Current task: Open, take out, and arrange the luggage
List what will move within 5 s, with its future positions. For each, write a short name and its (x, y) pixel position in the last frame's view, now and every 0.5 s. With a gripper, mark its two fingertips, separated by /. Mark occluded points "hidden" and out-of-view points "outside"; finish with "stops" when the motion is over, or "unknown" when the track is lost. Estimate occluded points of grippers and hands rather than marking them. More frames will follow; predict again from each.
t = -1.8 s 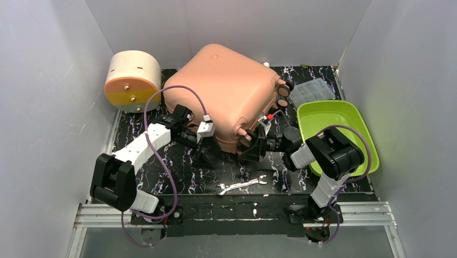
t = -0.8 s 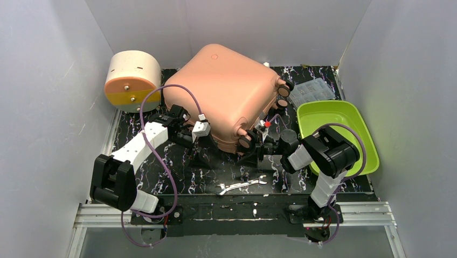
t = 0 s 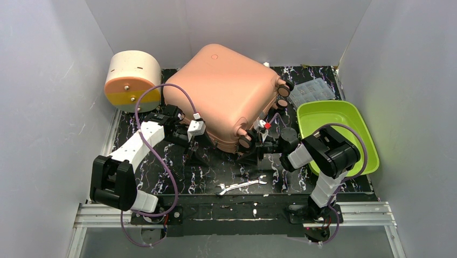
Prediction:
robot's left gripper: (214, 147)/(210, 166) (214, 147)/(210, 166) (213, 135)/(208, 156) (220, 106)/(217, 128) (231, 103)/(227, 123) (232, 103)/(228, 123) (232, 106)/(228, 126) (232, 106)/(228, 126) (229, 103)/(230, 122) stops
robot's right gripper: (236, 159)/(235, 149) (233, 154)/(233, 152) (235, 146)/(235, 145) (246, 139)/(246, 139) (245, 146)/(246, 140) (239, 149)/(239, 141) (240, 143)/(240, 143) (247, 142)/(249, 134) (249, 144)/(254, 133) (241, 144)/(247, 134) (244, 136)/(249, 130)

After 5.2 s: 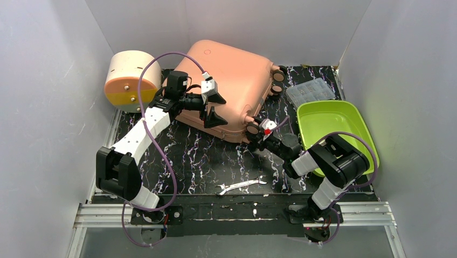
robot's left gripper: (227, 103)/(228, 123) (226, 103)/(228, 123) (227, 103)/(228, 123) (226, 104)/(228, 124) (227, 104)/(228, 124) (227, 104)/(228, 124) (232, 100)/(233, 119) (268, 106)/(266, 124) (267, 105)/(266, 125) (265, 108)/(264, 122) (264, 109)/(263, 121)
robot's right gripper: (246, 133)/(247, 131) (243, 137)/(247, 130) (244, 134)/(246, 131) (245, 133)/(245, 132) (248, 132)/(249, 132) (250, 131)/(250, 130) (260, 125)/(260, 124) stops

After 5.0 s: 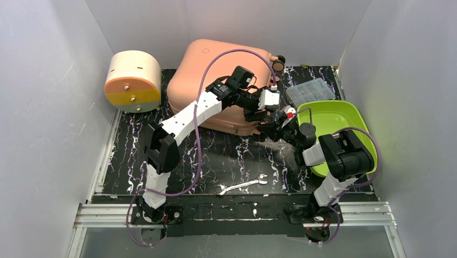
robot's left gripper: (264, 109)/(263, 121) (262, 114)/(260, 125) (261, 116)/(260, 129) (262, 116)/(260, 129) (261, 118)/(260, 131) (260, 120)/(259, 133) (260, 121)/(259, 134) (260, 121)/(259, 134) (259, 123)/(258, 135) stops
robot's right gripper: (261, 124)/(262, 124) (275, 110)/(275, 110) (260, 127)/(263, 123) (251, 135)/(254, 128) (249, 132)/(252, 128) (247, 132)/(249, 129) (246, 135)/(247, 132) (246, 137)/(246, 133) (243, 137)/(243, 135) (242, 137)/(242, 137) (251, 130)/(251, 130)

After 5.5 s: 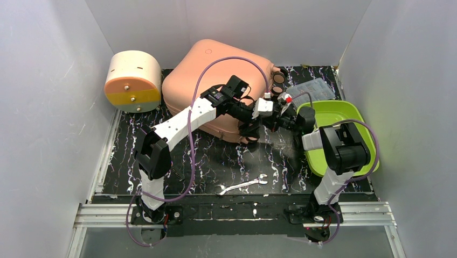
robot's left gripper: (260, 125)/(258, 138) (260, 125)/(258, 138) (260, 125)/(258, 138) (259, 125)/(258, 138) (259, 125)/(258, 138) (258, 126)/(256, 138) (257, 126)/(256, 139) (254, 126)/(254, 139) (253, 127)/(252, 139) (243, 123)/(240, 140) (228, 138)/(225, 151)
robot's right gripper: (257, 118)/(257, 118) (251, 133)/(253, 126) (243, 141)/(243, 133) (243, 140)/(243, 135) (242, 141)/(242, 136) (242, 142)/(240, 137) (242, 142)/(240, 138) (239, 143)/(237, 138) (238, 144)/(235, 138) (237, 148)/(234, 139) (235, 147)/(232, 139)

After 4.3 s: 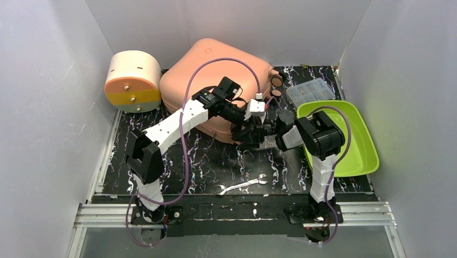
robot's left gripper: (253, 127)/(252, 142) (235, 127)/(233, 143) (227, 140)/(224, 154) (230, 138)/(227, 152) (231, 138)/(228, 152) (237, 146)/(233, 158) (230, 142)/(225, 158) (216, 137)/(212, 160) (209, 129)/(211, 152) (204, 103)/(212, 123) (209, 91)/(218, 108)
robot's right gripper: (238, 146)/(235, 138) (237, 148)/(234, 139) (234, 146)/(232, 138) (233, 139)/(232, 134) (235, 141)/(233, 137) (246, 137)/(244, 132) (254, 134)/(252, 137) (259, 111)/(266, 94) (267, 135)/(279, 121) (246, 151)/(253, 133) (238, 139)/(247, 127)

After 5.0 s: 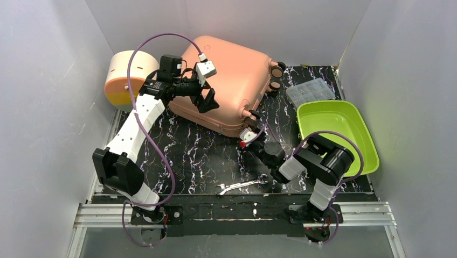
robot's left gripper: (211, 88)/(220, 105) (212, 87)/(221, 104) (221, 85)/(227, 103) (235, 94)/(237, 110) (233, 95)/(236, 113) (232, 100)/(234, 117) (231, 109)/(232, 125) (233, 110)/(233, 127) (228, 115)/(227, 136) (195, 108)/(204, 128) (185, 96)/(197, 110)
robot's right gripper: (239, 134)/(248, 125) (242, 128)/(243, 128) (245, 127)/(245, 127) (255, 122)/(255, 122) (264, 118)/(264, 118) (264, 109)/(264, 109) (270, 93)/(270, 93) (274, 81)/(274, 81) (270, 88)/(277, 82) (261, 96)/(265, 90) (257, 105)/(259, 102)

